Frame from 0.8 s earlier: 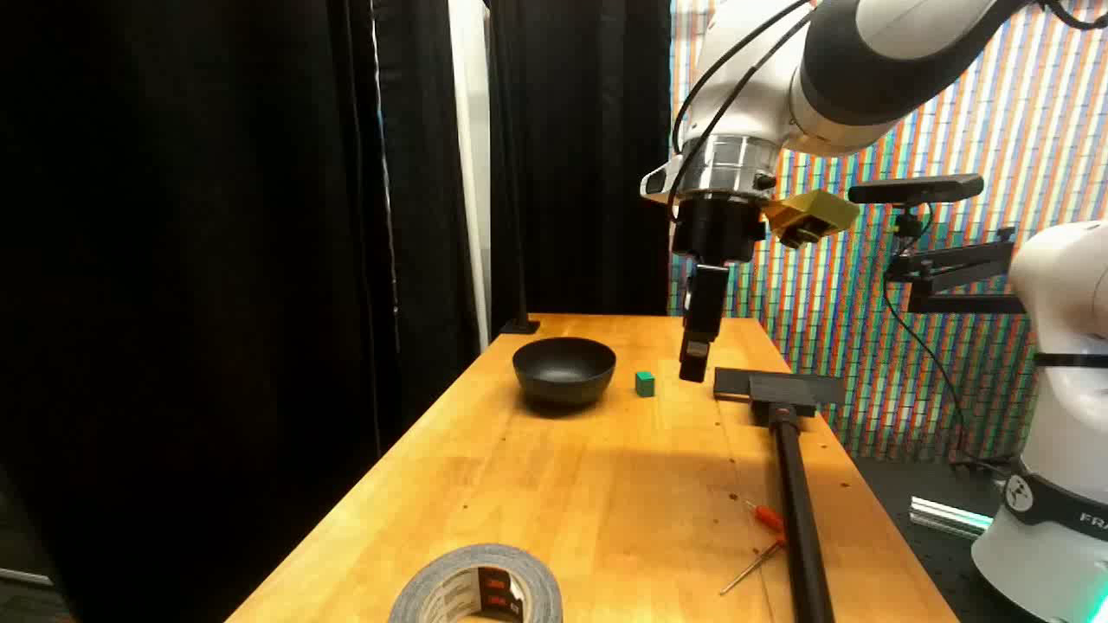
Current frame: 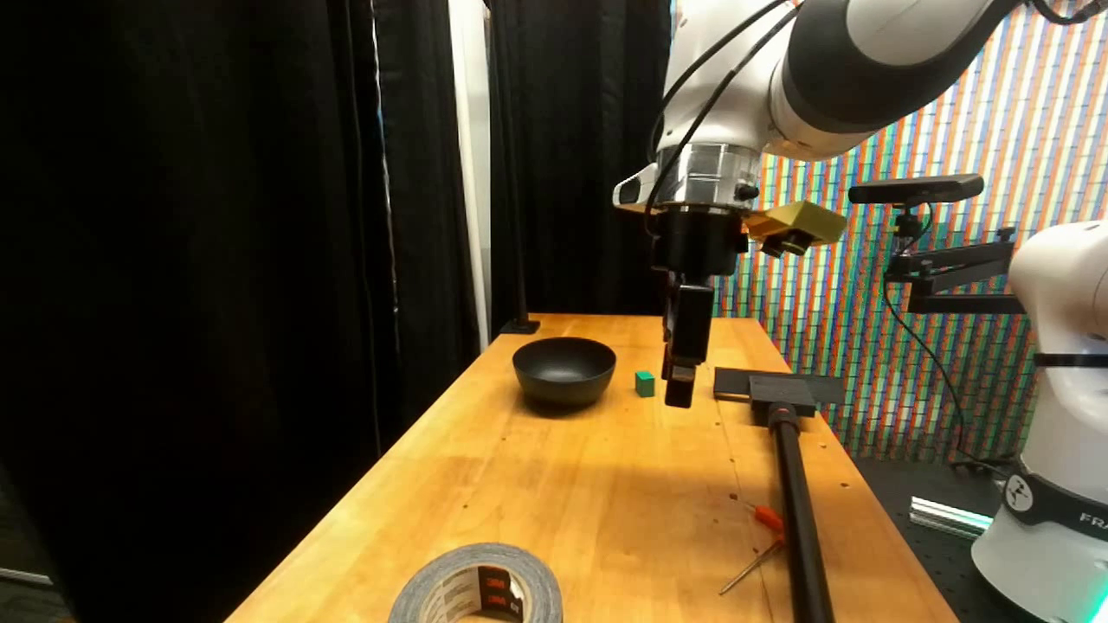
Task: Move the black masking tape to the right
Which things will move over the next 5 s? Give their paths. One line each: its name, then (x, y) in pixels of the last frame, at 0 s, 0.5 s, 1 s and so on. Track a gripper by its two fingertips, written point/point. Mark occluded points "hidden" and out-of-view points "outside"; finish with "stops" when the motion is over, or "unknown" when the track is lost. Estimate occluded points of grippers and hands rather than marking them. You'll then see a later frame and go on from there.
gripper: (671, 380)/(678, 405) (608, 386)/(611, 419) (528, 400)/(519, 438) (500, 445)/(483, 496) (501, 488)/(484, 558) (543, 519)/(536, 593) (566, 523)/(566, 599) (555, 516)/(556, 593) (534, 514)/(536, 593) (511, 539)/outside (496, 554)/outside

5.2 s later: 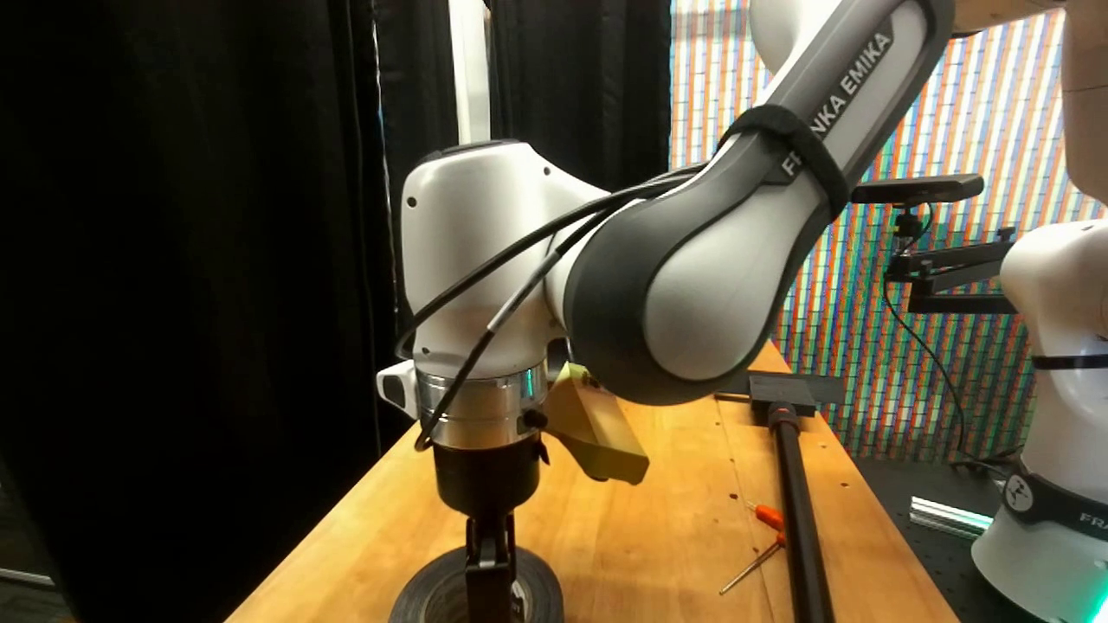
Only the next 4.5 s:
black tape roll: (476, 604) (476, 604) (487, 602) (500, 532) (515, 451) (517, 444) (526, 446) stops
gripper: (495, 561)/outside (495, 576)/outside (495, 579)/(494, 608) (511, 490)/(508, 508) (534, 421)/(527, 432) (535, 418)/(529, 429) (543, 426)/(537, 437) (550, 431)/(543, 442) (552, 422)/(540, 441) (552, 422)/(541, 442)

